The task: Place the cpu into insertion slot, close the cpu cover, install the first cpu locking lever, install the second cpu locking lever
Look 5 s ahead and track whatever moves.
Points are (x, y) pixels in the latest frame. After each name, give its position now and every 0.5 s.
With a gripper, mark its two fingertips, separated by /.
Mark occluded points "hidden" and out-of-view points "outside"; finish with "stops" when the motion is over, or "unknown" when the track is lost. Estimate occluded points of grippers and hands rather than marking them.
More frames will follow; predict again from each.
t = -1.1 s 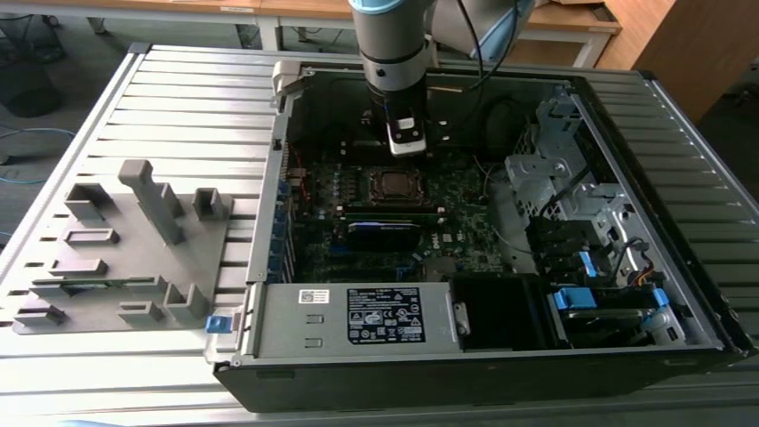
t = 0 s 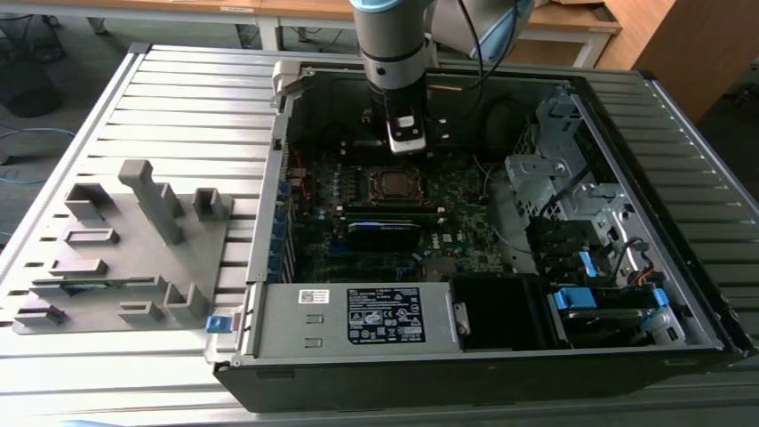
gripper: (409, 159)/(409, 159) (409, 159)/(409, 159) (409, 158)/(409, 158) (410, 154)/(409, 154) (411, 148)/(410, 148) (411, 147)/(410, 147) (410, 147)/(410, 147) (411, 143)/(411, 143) (411, 140)/(411, 140) stops

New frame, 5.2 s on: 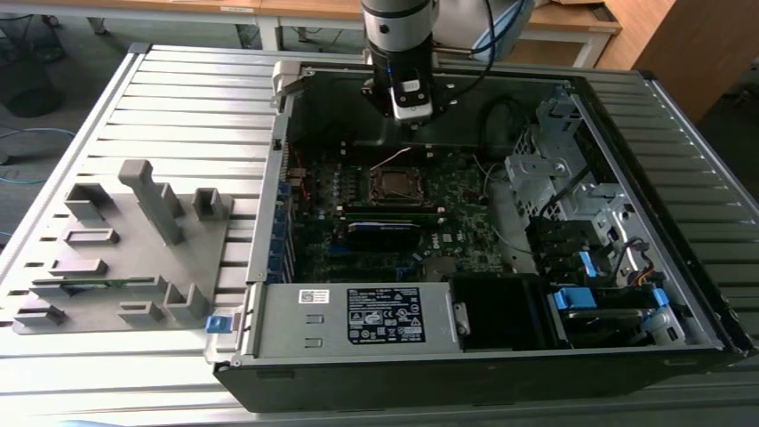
gripper: (412, 136)/(412, 136) (412, 136)/(411, 136) (410, 137)/(410, 137) (410, 142)/(409, 142) (407, 147)/(407, 147) (404, 151)/(403, 151) stops

